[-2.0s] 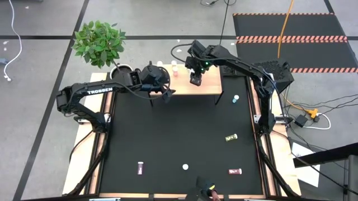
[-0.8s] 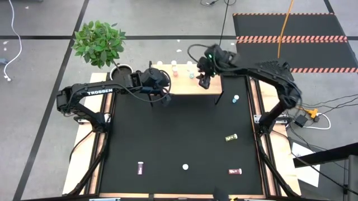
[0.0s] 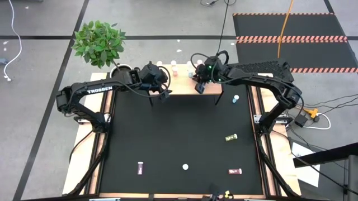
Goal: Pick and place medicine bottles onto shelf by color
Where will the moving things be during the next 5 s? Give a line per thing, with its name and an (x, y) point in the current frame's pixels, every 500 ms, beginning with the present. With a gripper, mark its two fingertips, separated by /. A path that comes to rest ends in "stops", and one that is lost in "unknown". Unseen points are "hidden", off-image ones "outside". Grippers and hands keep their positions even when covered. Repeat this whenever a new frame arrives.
left gripper: (168, 83)/(172, 91) (168, 83)/(172, 90) (169, 82)/(173, 90) (171, 82)/(176, 90) (173, 95)/(176, 104) (171, 112)/(176, 119) (166, 124)/(169, 131) (160, 135)/(158, 142) (153, 146)/(147, 153) (149, 156)/(139, 162) (147, 160)/(136, 165)
right gripper: (192, 75)/(191, 79) (192, 71)/(191, 75) (194, 71)/(193, 75) (201, 66)/(200, 70) (200, 78)/(200, 82) (198, 94)/(198, 98) (197, 111)/(197, 116) (197, 128)/(197, 134) (198, 145)/(197, 152) (194, 157)/(193, 166) (186, 159)/(188, 170)

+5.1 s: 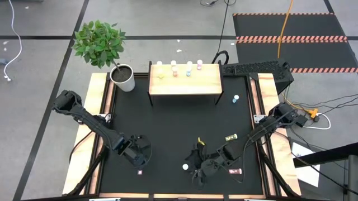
purple bottle with white cap: (140, 168) (140, 168) (140, 168) (140, 168) (151, 161) (163, 154) (174, 150) (176, 150) (178, 138) (181, 124) (186, 109)
left gripper: (147, 160)/(136, 165) (146, 165)/(135, 169) (145, 167)/(137, 169) (144, 168)/(138, 168) (152, 161)/(149, 164) (163, 152)/(163, 158) (175, 149)/(173, 155) (177, 148)/(176, 156) (179, 137)/(179, 148) (181, 124)/(183, 138) (179, 111)/(182, 125)
right gripper: (185, 159)/(187, 171) (173, 148)/(172, 159) (173, 147)/(172, 158) (173, 147)/(172, 158) (171, 147)/(172, 158) (169, 147)/(172, 158) (175, 144)/(177, 157) (174, 145)/(176, 154) (176, 135)/(177, 141) (179, 121)/(180, 127) (184, 106)/(184, 111)

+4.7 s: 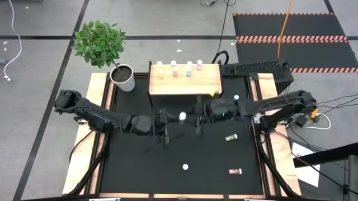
purple bottle with white cap: (182, 118) (188, 102) (194, 87) (200, 71) stops
left gripper: (182, 119)/(184, 135) (177, 106)/(181, 119) (172, 94)/(177, 104) (167, 82)/(174, 89) (167, 85)/(170, 94) (167, 90)/(166, 101) (173, 112)/(174, 125) (188, 118)/(189, 132) (204, 123)/(205, 138) (209, 125)/(212, 138) (215, 126)/(220, 137)
right gripper: (181, 116)/(181, 121) (187, 99)/(186, 104) (193, 83)/(192, 88) (200, 66)/(197, 71) (203, 65)/(200, 71) (205, 66)/(202, 73) (202, 95)/(201, 104) (209, 112)/(209, 120) (216, 129)/(218, 137) (221, 137)/(223, 145) (225, 146)/(228, 154)

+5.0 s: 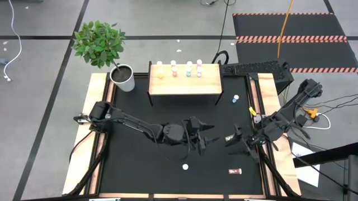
left gripper: (215, 126)/(220, 137) (214, 127)/(219, 137) (212, 127)/(218, 137) (210, 133)/(214, 145) (213, 119)/(219, 128) (215, 117)/(219, 127) (211, 99)/(214, 110) (206, 95)/(207, 104) (201, 91)/(200, 97) (199, 106)/(198, 110) (196, 119)/(196, 124)
right gripper: (225, 146)/(228, 154) (225, 147)/(229, 156) (226, 149)/(230, 157) (225, 136)/(229, 144) (225, 132)/(228, 141) (225, 126)/(227, 135) (223, 112)/(222, 118) (222, 113)/(221, 119) (220, 114)/(219, 120) (225, 113)/(223, 119) (229, 115)/(228, 121)

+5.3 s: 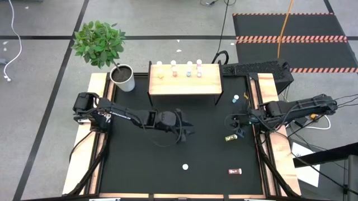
left gripper: (194, 125)/(195, 132) (189, 125)/(190, 132) (190, 126)/(191, 133) (190, 119)/(190, 126) (192, 104)/(193, 109) (186, 104)/(184, 111) (176, 103)/(175, 111) (178, 97)/(179, 104) (186, 115)/(186, 123) (181, 122)/(182, 129) (169, 118)/(170, 125)
right gripper: (231, 118)/(229, 124) (229, 116)/(228, 122) (229, 118)/(228, 124) (224, 118)/(223, 124) (224, 116)/(223, 122) (232, 117)/(230, 124) (232, 116)/(230, 123) (233, 118)/(230, 125) (233, 118)/(230, 126) (235, 115)/(234, 122) (232, 104)/(231, 110)

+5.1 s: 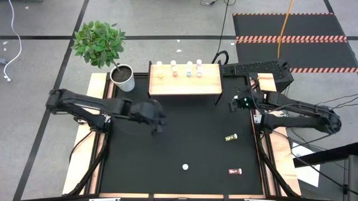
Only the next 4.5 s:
left gripper: (166, 116)/(167, 123) (134, 82)/(136, 89) (135, 84)/(138, 91) (149, 95)/(149, 104) (164, 115)/(162, 124) (173, 138)/(171, 149) (181, 161)/(176, 173) (183, 165)/(179, 176) (185, 165)/(182, 173) (186, 164)/(184, 170)
right gripper: (232, 102)/(230, 108) (236, 85)/(234, 92) (232, 94)/(231, 100) (230, 99)/(229, 107) (226, 114)/(225, 122) (219, 132)/(220, 138) (213, 145)/(215, 152) (214, 149)/(216, 156) (216, 150)/(219, 157) (219, 151)/(222, 158)

